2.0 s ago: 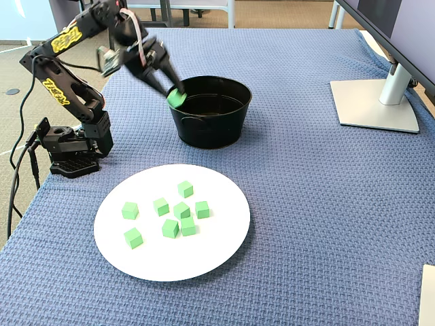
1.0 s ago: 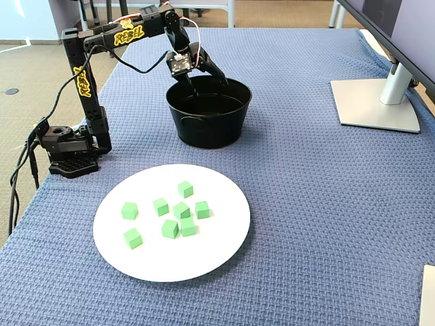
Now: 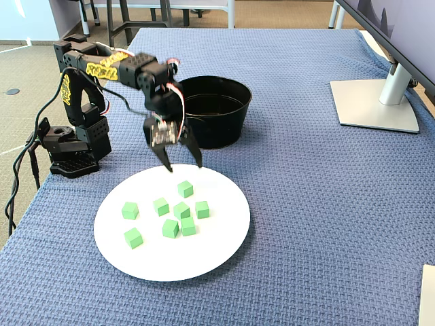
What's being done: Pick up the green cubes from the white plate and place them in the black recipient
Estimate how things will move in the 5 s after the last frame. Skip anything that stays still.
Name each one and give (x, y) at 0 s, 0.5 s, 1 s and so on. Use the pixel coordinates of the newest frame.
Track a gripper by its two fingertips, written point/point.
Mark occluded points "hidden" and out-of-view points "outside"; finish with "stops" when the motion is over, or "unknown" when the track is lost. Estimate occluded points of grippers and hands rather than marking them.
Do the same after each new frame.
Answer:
green cube: (186, 189) (186, 189) (186, 189) (186, 189) (184, 189) (179, 174) (177, 118) (196, 113) (207, 110) stops
gripper: (175, 176)/(192, 173) (176, 185)/(194, 179) (172, 185)/(188, 176) (174, 195)/(188, 188) (178, 198)/(181, 196) (179, 179)/(182, 178) (172, 111)/(174, 109) (201, 88)/(203, 86) (204, 90)/(222, 78) stops

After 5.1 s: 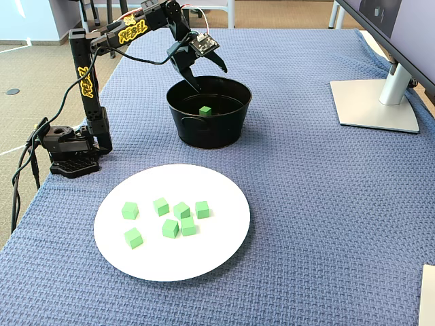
green cube: (130, 211) (130, 211) (130, 211) (130, 211) (130, 211) (130, 210) (129, 210) (129, 210) (143, 175) (179, 108) (203, 90)
gripper: (204, 91)/(223, 79) (199, 92)/(216, 80) (181, 120)/(183, 119) (151, 172)/(156, 172) (136, 178)/(150, 178) (129, 196)/(143, 195) (126, 210)/(137, 210) (125, 214)/(128, 214) (135, 190)/(137, 190) (179, 105)/(181, 104) (207, 92)/(209, 92)

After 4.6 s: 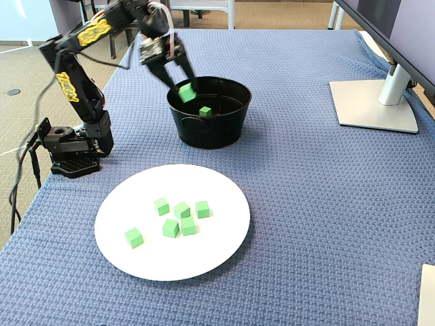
green cube: (187, 93) (207, 90) hidden hidden hidden hidden hidden hidden hidden hidden hidden
green cube: (161, 206) (161, 206) (161, 206) (161, 206) (161, 206) (161, 206) (159, 207) (163, 189) (178, 117) (198, 79) hidden
gripper: (186, 95)/(188, 94) (205, 92)/(207, 91) (205, 93)/(231, 82) (163, 133)/(173, 130) (153, 188)/(166, 183) (151, 205)/(167, 198) (151, 214)/(164, 209) (159, 206)/(162, 205) (173, 121)/(175, 120) (201, 86)/(204, 85) (203, 90)/(226, 76)

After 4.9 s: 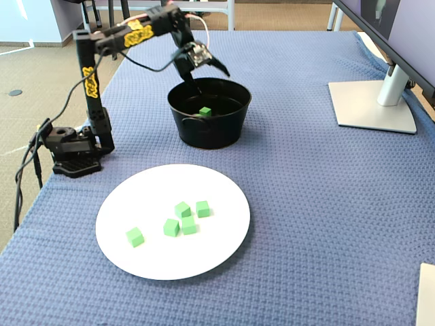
green cube: (133, 238) (133, 238) (133, 238) (133, 238) (133, 238) (133, 238) (133, 236) (141, 210) (181, 127) (203, 92) hidden
gripper: (204, 93)/(225, 82) (180, 126)/(190, 123) (148, 184)/(156, 184) (130, 209)/(134, 214) (130, 219)/(136, 229) (133, 223)/(139, 235) (131, 229)/(135, 237) (137, 212)/(138, 213) (184, 110)/(186, 109) (203, 96)/(206, 96) (197, 88)/(212, 80)

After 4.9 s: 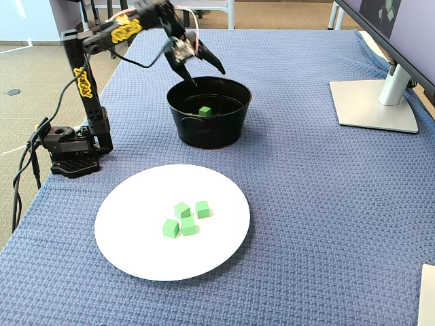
green cube: (181, 211) (181, 211) (181, 211) (181, 212) (179, 210) (175, 204) (175, 173) (177, 105) (203, 94) hidden hidden
gripper: (200, 88)/(219, 79) (176, 138)/(189, 136) (165, 191)/(174, 195) (168, 203)/(180, 211) (172, 208)/(184, 216) (172, 209)/(174, 210) (172, 178)/(174, 179) (172, 103)/(174, 103) (207, 100)/(209, 99) (202, 95)/(220, 87) (180, 154)/(202, 149)

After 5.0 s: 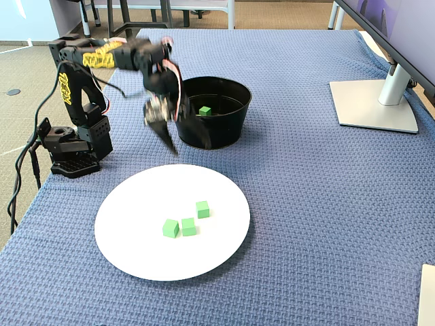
green cube: (202, 210) (202, 210) (198, 210) (194, 209) (194, 209) (193, 209) (199, 164) (206, 109) (209, 96) (208, 110) (208, 116)
gripper: (180, 154)/(202, 149) (180, 203)/(205, 196) (188, 218)/(202, 215) (192, 220)/(195, 220) (191, 219)/(208, 216) (189, 210)/(196, 209) (189, 177)/(192, 176) (201, 87)/(203, 85) (207, 91)/(224, 82) (192, 129)/(211, 124) (160, 188)/(164, 194)

